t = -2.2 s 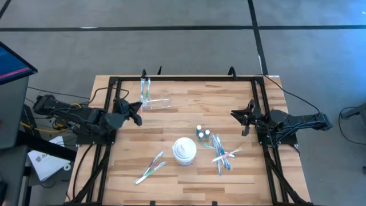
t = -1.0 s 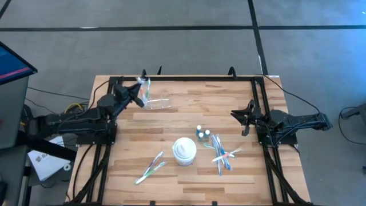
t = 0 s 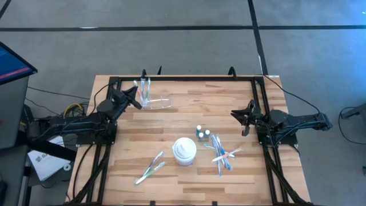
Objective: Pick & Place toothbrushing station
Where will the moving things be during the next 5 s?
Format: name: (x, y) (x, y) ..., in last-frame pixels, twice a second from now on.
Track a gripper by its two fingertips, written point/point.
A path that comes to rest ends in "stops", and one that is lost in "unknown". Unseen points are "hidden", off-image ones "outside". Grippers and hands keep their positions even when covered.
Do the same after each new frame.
robot's left gripper: (137, 86)/(137, 86) (140, 88)/(140, 88) (142, 91)/(142, 91) (142, 91)/(142, 91) (140, 89)/(144, 92) (139, 88)/(144, 91) (140, 93)/(145, 97) (146, 104)/(150, 109) (153, 124)/(155, 129) (153, 143)/(154, 148) (153, 153)/(154, 157)

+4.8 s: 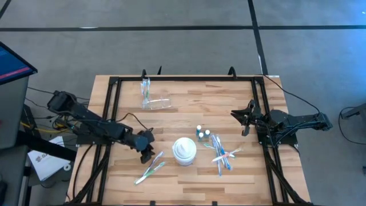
purple and white toothbrush: (152, 164) (152, 164) (152, 164) (152, 164) (152, 164) (150, 163) (152, 150) (153, 134) (148, 117) (143, 108) (143, 99)
robot's left gripper: (153, 149)/(154, 154) (154, 155)/(155, 159) (153, 155)/(155, 160) (154, 156)/(156, 160) (154, 156)/(156, 159) (156, 157)/(156, 157) (158, 150)/(158, 150) (156, 127)/(156, 127) (148, 111)/(148, 111) (140, 102)/(140, 102) (142, 94)/(142, 94)

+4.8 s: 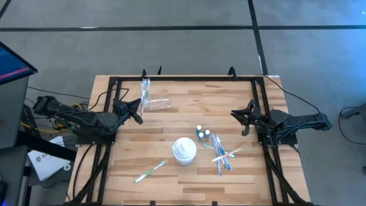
purple and white toothbrush: (142, 104) (144, 93) (145, 91) (145, 91) (144, 93) (144, 94) (146, 97) stops
robot's left gripper: (140, 98)/(140, 98) (142, 90)/(142, 90) (143, 87)/(143, 87) (145, 87)/(145, 87) (143, 88)/(143, 88) (142, 90)/(142, 90) (144, 93)/(144, 93) (145, 95)/(145, 95) (144, 94)/(146, 96) (145, 95)/(149, 99) (149, 102)/(153, 106)

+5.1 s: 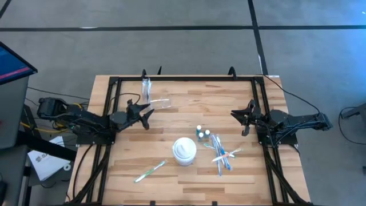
robot's left gripper: (150, 104)/(154, 109) (156, 121)/(156, 126) (155, 143)/(153, 148) (155, 161)/(152, 166) (154, 174)/(154, 178) (155, 173)/(156, 177) (154, 165)/(156, 169) (154, 165)/(156, 168) (155, 165)/(156, 168) stops

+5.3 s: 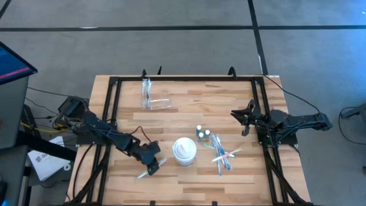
green and white toothbrush: (152, 169) (155, 153) (152, 139) (147, 122) (143, 110) (143, 102) (143, 95) (141, 92) (140, 94) (141, 96) (142, 97)
robot's left gripper: (158, 165)/(158, 165) (161, 149)/(161, 149) (156, 135)/(156, 135) (149, 117)/(149, 117) (143, 104)/(143, 104) (143, 96)/(143, 96) (142, 90)/(142, 90) (140, 88)/(140, 88) (138, 89)/(138, 89) (138, 90)/(138, 90) (141, 92)/(141, 92)

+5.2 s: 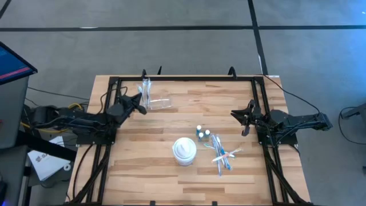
robot's left gripper: (141, 93)/(141, 93) (142, 94)/(142, 94) (141, 94)/(143, 95) (140, 94)/(145, 96) (139, 93)/(144, 96) (139, 100)/(143, 104) (143, 108)/(145, 113) stops
robot's right gripper: (231, 113)/(231, 111) (231, 113)/(231, 111) (231, 113)/(231, 111) (231, 113)/(231, 111) (231, 113)/(231, 111) (230, 115)/(231, 113) (226, 125)/(227, 123) (220, 135)/(221, 134) (219, 142)/(220, 140) (216, 143)/(217, 142) (215, 144)/(218, 140)

